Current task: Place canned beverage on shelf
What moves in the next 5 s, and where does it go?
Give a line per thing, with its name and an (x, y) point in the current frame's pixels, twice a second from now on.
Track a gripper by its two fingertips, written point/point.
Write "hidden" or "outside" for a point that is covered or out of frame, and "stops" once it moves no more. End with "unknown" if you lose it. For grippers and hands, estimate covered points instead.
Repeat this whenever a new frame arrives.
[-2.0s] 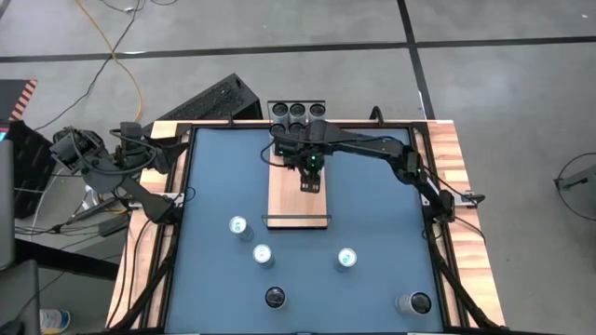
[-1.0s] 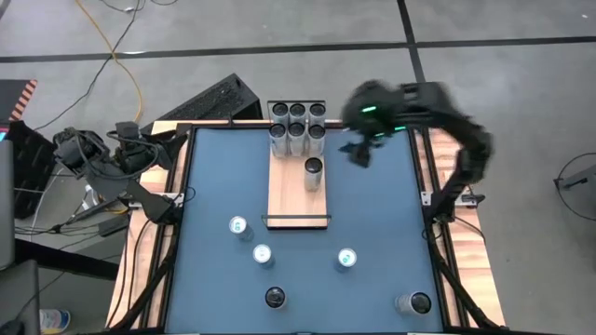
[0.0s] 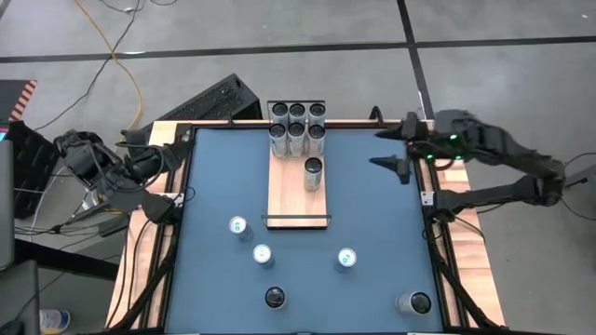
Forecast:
robot's left gripper: (189, 141)/(197, 141) (184, 140)/(194, 139) (184, 138)/(194, 138) (186, 145)/(198, 146) (185, 142)/(195, 148) (187, 147)/(196, 157) (187, 146)/(196, 158) (186, 143)/(197, 155) (188, 140)/(200, 152) stops
robot's right gripper: (370, 158)/(375, 136) (343, 173)/(347, 152) (345, 180)/(345, 155) (337, 171)/(340, 150) (337, 167)/(342, 148) (331, 173)/(337, 154) (332, 169)/(338, 150) (330, 168)/(335, 148) (331, 170)/(337, 151) (331, 176)/(337, 157) (321, 183)/(325, 163)

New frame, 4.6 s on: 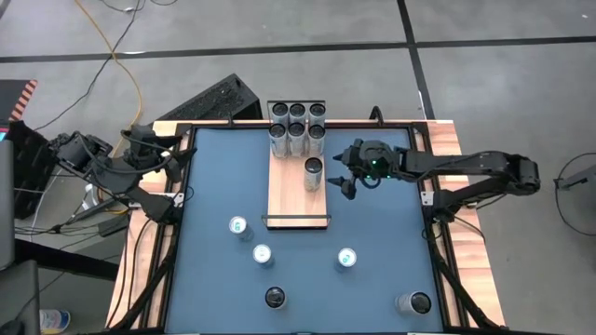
robot's right gripper: (327, 177)/(333, 158) (319, 182)/(324, 163) (318, 183)/(321, 163) (312, 185)/(314, 166) (310, 182)/(312, 164) (308, 177)/(314, 165) (308, 171)/(315, 160) (309, 167)/(318, 156) (309, 169)/(317, 157) (309, 173)/(316, 161) (306, 172)/(316, 154)

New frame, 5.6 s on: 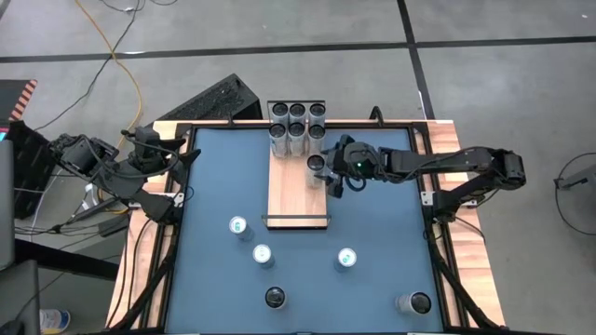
robot's left gripper: (190, 140)/(203, 151) (190, 140)/(203, 151) (190, 140)/(203, 148) (180, 112)/(186, 124) (165, 95)/(162, 116) (195, 122)/(197, 144) (184, 111)/(184, 133) (176, 102)/(179, 122) (183, 108)/(188, 127) stops
robot's right gripper: (315, 174)/(320, 154) (309, 171)/(316, 152) (309, 137)/(317, 112) (386, 84)/(396, 51) (394, 74)/(412, 38) (379, 137)/(389, 112) (338, 167)/(341, 141) (388, 117)/(400, 91) (356, 159)/(363, 136) (325, 172)/(326, 151) (313, 175)/(311, 155)

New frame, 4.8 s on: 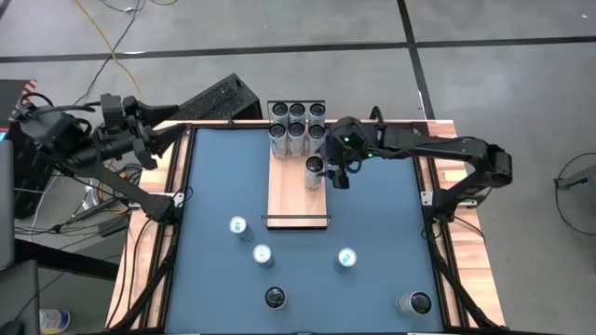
silver can with black top: (314, 172) (314, 173) (305, 172) (291, 169) (282, 168) (280, 169) (280, 169) (280, 167) stops
robot's left gripper: (182, 106)/(189, 124) (182, 106)/(189, 124) (183, 108)/(191, 126) (183, 108)/(191, 126) (185, 110)/(193, 128) (185, 110)/(193, 128) (186, 110)/(193, 128) (186, 110)/(193, 128) (186, 110)/(193, 128) (186, 111)/(193, 129) (207, 138)/(212, 159)
robot's right gripper: (316, 173)/(315, 153) (311, 178)/(309, 160) (303, 173)/(304, 159) (287, 169)/(289, 155) (277, 170)/(279, 156) (275, 166)/(278, 152) (274, 171)/(276, 155) (274, 168)/(277, 151) (272, 160)/(276, 143) (280, 143)/(281, 122) (352, 160)/(353, 138)

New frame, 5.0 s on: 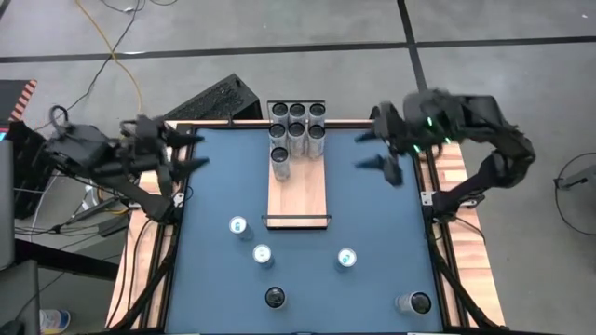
silver can with black top: (276, 298) (276, 298) (276, 298) (276, 298) (276, 298) (276, 298) (276, 295) (276, 292) (288, 249) (300, 207) (312, 164)
robot's left gripper: (207, 138)/(212, 159) (220, 161)/(218, 186) (216, 164)/(212, 189) (214, 151)/(216, 171) (219, 154)/(222, 171) (227, 161)/(231, 180) (227, 163)/(231, 180) (227, 162)/(231, 180) (227, 161)/(231, 181) (223, 164)/(225, 184) (208, 159)/(204, 184)
robot's right gripper: (352, 160)/(353, 138) (343, 237)/(344, 214) (296, 275)/(293, 251) (282, 300)/(279, 277) (274, 311)/(273, 287) (271, 310)/(273, 286) (268, 307)/(270, 284) (269, 301)/(273, 279) (272, 301)/(274, 285) (291, 252)/(294, 233) (308, 167)/(312, 149)

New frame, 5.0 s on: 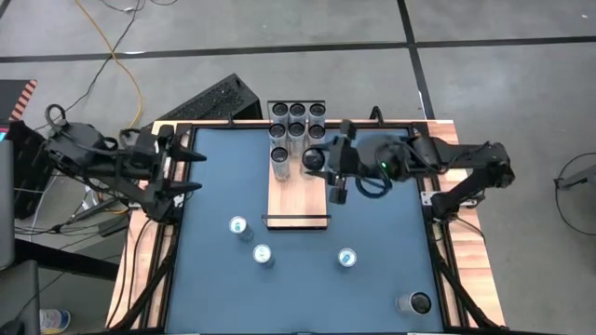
silver can with black top: (312, 164) (307, 174) (302, 185) (304, 177) (304, 172) stops
robot's left gripper: (208, 159)/(204, 184) (197, 153)/(191, 178) (195, 134)/(196, 156) (186, 116)/(194, 133) (181, 109)/(191, 124) stops
robot's right gripper: (308, 167)/(312, 149) (289, 194)/(283, 179) (296, 191)/(287, 178) (304, 178)/(296, 166) (305, 172)/(298, 160) (305, 172)/(296, 157) (305, 170)/(296, 156) (304, 172)/(295, 157) (303, 174)/(293, 156) (301, 166)/(292, 147) (320, 170)/(324, 152)

